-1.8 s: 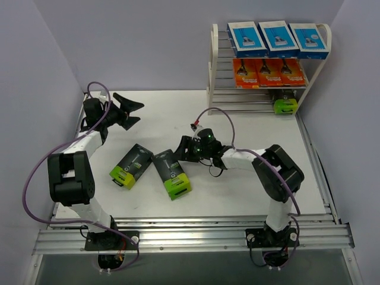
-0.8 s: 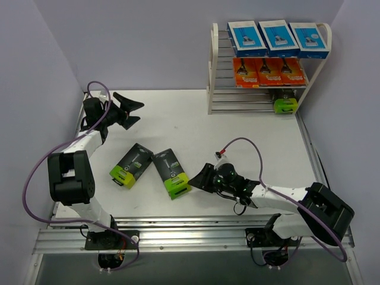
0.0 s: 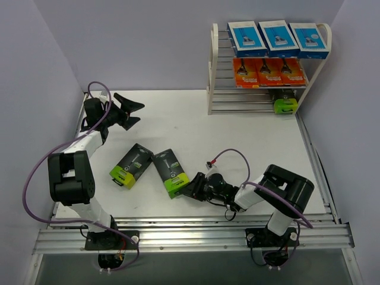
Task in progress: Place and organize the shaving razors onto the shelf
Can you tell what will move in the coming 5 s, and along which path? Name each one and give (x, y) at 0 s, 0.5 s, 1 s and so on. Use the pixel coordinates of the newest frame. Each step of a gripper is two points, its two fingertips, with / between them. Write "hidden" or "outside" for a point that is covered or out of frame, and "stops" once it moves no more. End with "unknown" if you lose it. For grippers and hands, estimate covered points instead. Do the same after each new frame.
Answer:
black and green razor box: (171, 174) (171, 171) (176, 166) (195, 156) (205, 154) (208, 153) (209, 153) (210, 153) (212, 155) stops
robot's left gripper: (140, 118)/(143, 105) (140, 118)/(144, 105) (142, 118)/(146, 105) (159, 124)/(166, 113) (176, 141)/(187, 134) (180, 147)/(189, 144) (185, 147)/(192, 144) (191, 146)/(191, 146) stops
robot's right gripper: (180, 190)/(184, 192) (180, 189)/(181, 190) (192, 175)/(193, 176) (217, 155)/(218, 156) (227, 154)/(228, 154) (231, 153)/(232, 153) (231, 152)/(232, 153) (231, 152)/(233, 153) (230, 150)/(235, 154) (231, 157)/(241, 164) (228, 156)/(239, 164)

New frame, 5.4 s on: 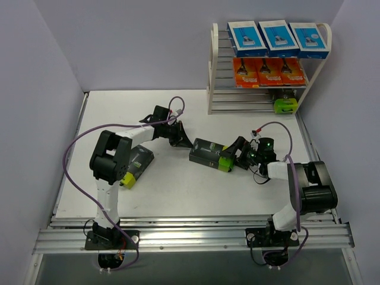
black and green razor box: (213, 155) (210, 152) (208, 152) (206, 151) (204, 150) (201, 151) (212, 146) (224, 142) (245, 139) (256, 129) (265, 111)
robot's left gripper: (193, 147)/(193, 147) (192, 145)/(192, 145) (190, 142)/(190, 142) (190, 141)/(190, 141) (187, 140)/(187, 140) (181, 142)/(181, 142) (168, 130)/(168, 130) (157, 131)/(170, 123) (149, 133)/(160, 123) (155, 125)/(171, 121) (154, 125)/(170, 120)
robot's right gripper: (220, 154)/(230, 161) (220, 148)/(228, 157) (218, 151)/(224, 158) (217, 154)/(223, 161) (216, 152)/(221, 158) (215, 151)/(219, 156) (216, 148)/(219, 153) (237, 143)/(239, 149) (260, 142)/(262, 149) (269, 134)/(270, 141) (277, 117)/(277, 124)

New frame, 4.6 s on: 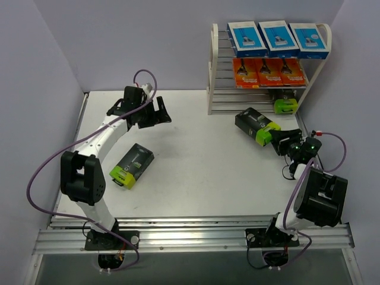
black and green razor box: (258, 126) (263, 111) (252, 110) (253, 105) (254, 103) (257, 101) (261, 100) stops
robot's left gripper: (154, 124)/(170, 120) (155, 125)/(170, 121) (157, 125)/(172, 120) (159, 126)/(174, 121) (162, 127)/(177, 122) (163, 127)/(178, 122) (165, 127)/(179, 122) stops
robot's right gripper: (271, 131)/(271, 138) (275, 117)/(275, 124) (262, 113)/(263, 120) (260, 111)/(260, 118) (258, 108)/(258, 115) (264, 108)/(263, 115) (267, 107)/(266, 114) (268, 106)/(267, 113) (268, 103)/(267, 112) (269, 99)/(267, 111) (272, 104)/(270, 118)

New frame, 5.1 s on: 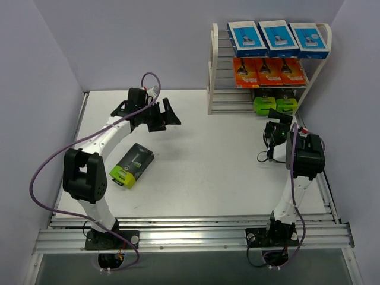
black and green razor box: (132, 166) (132, 166) (132, 166) (132, 166) (133, 167) (143, 168) (151, 170) (151, 170) (151, 170) (159, 169) (175, 163)
robot's left gripper: (167, 128)/(180, 123) (147, 123)/(160, 115) (107, 120)/(123, 112) (104, 129)/(121, 121) (120, 159)/(130, 150) (132, 160)/(143, 150) (160, 165)/(172, 156) (143, 153)/(156, 144) (128, 172)/(139, 161) (139, 180)/(152, 170) (163, 184)/(176, 176)
robot's right gripper: (271, 109)/(269, 123) (252, 118)/(254, 132) (163, 144)/(175, 149) (139, 174)/(151, 176) (136, 174)/(148, 177) (152, 160)/(161, 166) (171, 151)/(177, 159) (186, 155)/(192, 164) (183, 161)/(189, 170) (183, 163)/(189, 172) (193, 166)/(199, 176)

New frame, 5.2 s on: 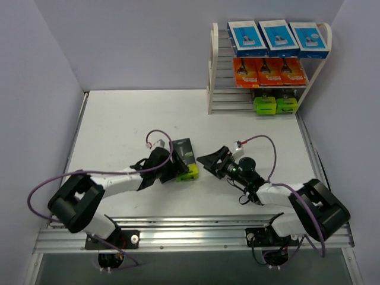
black and green razor box: (184, 160) (199, 151) (202, 148) (202, 148) (202, 148) (202, 148) (200, 147) (200, 147) (204, 148) (210, 147) (218, 143)
robot's left gripper: (174, 176)/(188, 169) (199, 163)/(212, 157) (196, 145)/(210, 140) (153, 114)/(168, 109) (158, 124)/(172, 118) (159, 125)/(171, 117) (161, 125)/(171, 117) stops
robot's right gripper: (198, 159)/(204, 166) (214, 156)/(224, 165) (225, 155)/(233, 166) (222, 156)/(231, 167) (212, 156)/(222, 165) (212, 153)/(220, 161) (214, 153)/(217, 156) (216, 153)/(219, 156) (220, 153)/(222, 156) (227, 150)/(229, 153) (235, 146)/(236, 149)

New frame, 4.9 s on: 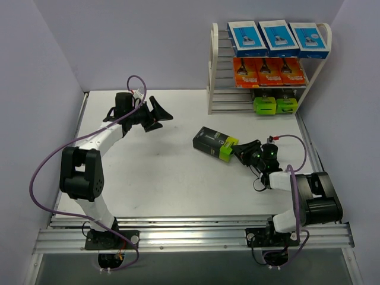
black and green razor box: (216, 144) (225, 137) (234, 130) (240, 121) (246, 112) (239, 106) (233, 105) (231, 114) stops
robot's right gripper: (233, 147)/(234, 150) (241, 142)/(242, 145) (253, 133)/(254, 137) (260, 124)/(260, 128) (259, 117)/(259, 121) (253, 105)/(253, 109) (247, 103)/(247, 106) (246, 104)/(247, 111) (240, 109)/(245, 121) (225, 127)/(239, 138) (226, 126)/(242, 136)

